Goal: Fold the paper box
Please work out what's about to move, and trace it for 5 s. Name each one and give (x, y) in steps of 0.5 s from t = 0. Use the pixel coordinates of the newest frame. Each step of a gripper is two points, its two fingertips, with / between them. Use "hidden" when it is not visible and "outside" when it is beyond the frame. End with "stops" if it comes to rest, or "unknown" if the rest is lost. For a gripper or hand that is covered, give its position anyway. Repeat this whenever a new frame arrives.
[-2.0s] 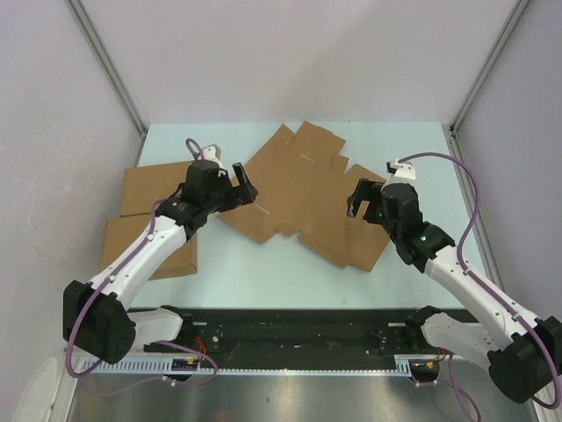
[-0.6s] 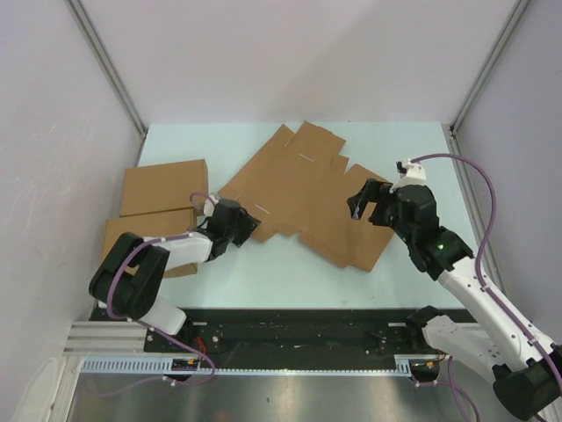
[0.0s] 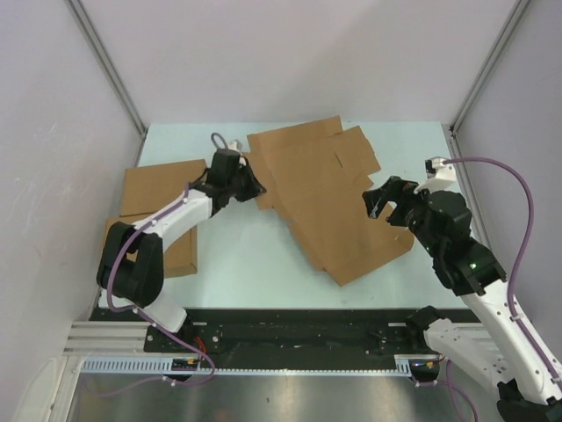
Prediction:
unfolded cardboard box blank: (327, 199) (338, 178) (339, 216) (338, 218) (338, 218) (331, 215) (312, 206) (301, 213) stops
robot's left gripper: (265, 190)/(265, 190) (282, 154)/(282, 154) (254, 176)/(261, 175) (247, 201)/(272, 194) (269, 250)/(293, 245) (298, 254)/(298, 254) (268, 219)/(268, 219) (222, 236)/(250, 234) (234, 200)/(257, 192) (242, 210)/(263, 201) (252, 232)/(273, 224)
robot's right gripper: (365, 193)/(395, 196) (374, 187)/(405, 189) (370, 193)/(402, 195) (362, 192)/(394, 194) (360, 193)/(391, 195) (362, 196)/(394, 198) (366, 196)/(398, 198) (362, 193)/(394, 195) (354, 166)/(380, 174) (351, 141)/(373, 149) (338, 130)/(358, 136)

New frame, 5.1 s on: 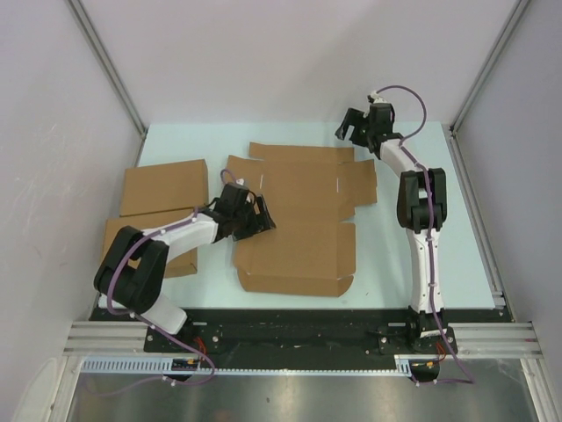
unfolded cardboard box blank: (299, 216) (297, 226) (295, 235) (293, 244) stops
robot's left gripper: (253, 234)/(274, 226) (255, 239)/(276, 232) (262, 249)/(283, 244) (256, 239)/(279, 235) (228, 231)/(249, 222) (233, 183)/(255, 170) (257, 153)/(272, 146) (257, 163)/(269, 157) (253, 163)/(266, 155) (260, 160)/(272, 153) (270, 167)/(273, 165)
robot's right gripper: (337, 134)/(357, 140) (340, 152)/(346, 154) (352, 188)/(352, 188) (350, 159)/(376, 166) (316, 155)/(337, 155) (311, 181)/(321, 181) (314, 200)/(314, 200) (314, 201)/(314, 201) (322, 181)/(322, 181) (317, 181)/(317, 181) (316, 182)/(316, 182)

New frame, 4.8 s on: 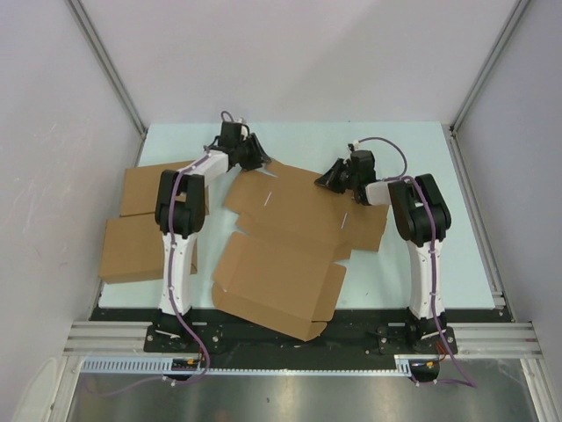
unfolded cardboard box blank: (293, 245) (294, 246) (302, 249) (305, 252) (305, 252) (304, 252) (304, 251) (304, 251) (304, 251) (304, 251) (311, 252)
robot's left gripper: (263, 165)/(271, 161) (279, 166)/(279, 166) (286, 170)/(287, 170) (290, 175)/(293, 177) (290, 180)/(303, 186) (260, 160)/(290, 162) (231, 233)/(255, 225) (246, 234)/(261, 229) (239, 226)/(259, 218) (247, 237)/(257, 234) (269, 231)/(269, 231)

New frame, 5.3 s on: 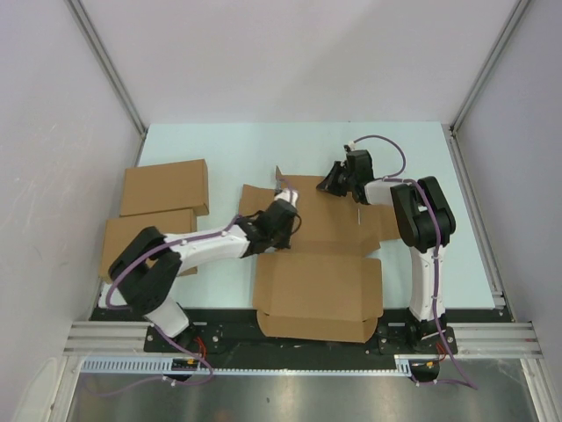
unfolded cardboard box blank: (319, 253) (320, 253) (320, 255) (320, 255) (319, 254) (314, 248) (305, 241) stops
robot's left gripper: (285, 237)/(285, 237) (289, 247)/(290, 247) (270, 208)/(301, 215) (292, 240)/(313, 250) (288, 266)/(307, 276) (279, 252)/(300, 258) (262, 232)/(284, 236) (261, 249)/(281, 250) (261, 255)/(281, 256) stops
robot's right gripper: (318, 188)/(318, 188) (318, 189)/(318, 189) (321, 186)/(324, 188) (353, 152)/(370, 160) (354, 157)/(372, 162) (357, 180)/(367, 184) (360, 172)/(381, 180) (314, 148)/(331, 148) (311, 155)/(326, 151) (302, 169)/(314, 164) (305, 167)/(309, 165)

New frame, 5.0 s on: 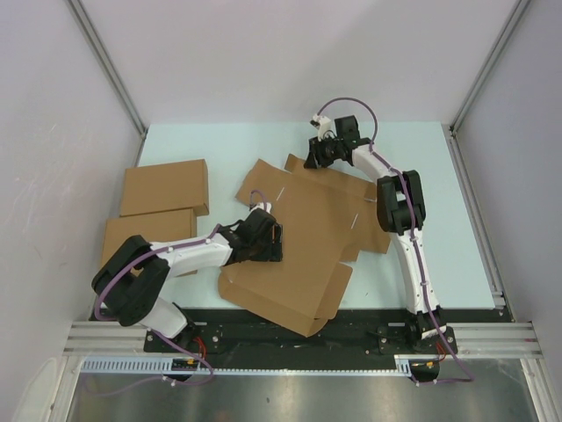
unfolded cardboard box blank: (304, 241) (304, 241) (303, 241) (298, 241) (292, 241) (287, 241) (291, 241) (298, 244) (309, 254) (315, 262) (316, 267)
robot's left gripper: (261, 255)/(281, 256) (261, 255)/(281, 256) (261, 255)/(281, 256) (262, 256)/(281, 256) (262, 256)/(281, 256) (262, 243)/(285, 244) (232, 204)/(260, 199) (208, 184)/(232, 171) (220, 199)/(240, 184) (233, 180)/(248, 166) (257, 183)/(264, 175)
robot's right gripper: (305, 167)/(309, 165) (302, 168)/(308, 165) (299, 166)/(299, 166) (297, 176)/(301, 173) (302, 174)/(302, 174) (307, 175)/(307, 175) (323, 164)/(323, 164) (323, 167)/(323, 167) (322, 188)/(322, 188) (322, 199)/(322, 199) (322, 200)/(322, 200)

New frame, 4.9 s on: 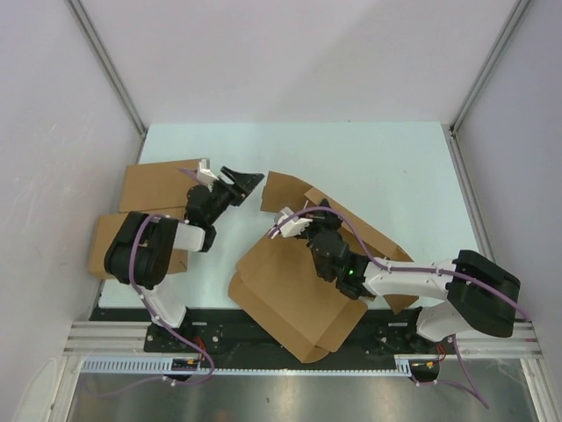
unfolded cardboard box blank: (316, 266) (318, 272) (319, 275) (319, 275) (319, 275) (319, 277) (319, 279) (319, 281) (318, 281) (316, 279) (314, 276)
robot's left gripper: (255, 183)/(263, 175) (270, 188)/(277, 184) (256, 197)/(269, 192) (249, 203)/(266, 200) (261, 203)/(267, 203) (272, 208)/(272, 208) (273, 223)/(273, 223) (278, 238)/(278, 238) (279, 239)/(279, 239) (276, 236)/(276, 236) (275, 232)/(275, 232)
robot's right gripper: (323, 199)/(323, 199) (320, 204)/(320, 204) (319, 205)/(319, 205) (318, 205)/(318, 205) (318, 205)/(318, 205) (318, 204)/(318, 204) (317, 206)/(317, 206) (315, 209)/(315, 209) (313, 213)/(313, 213) (308, 221)/(316, 212) (307, 219)/(317, 210)

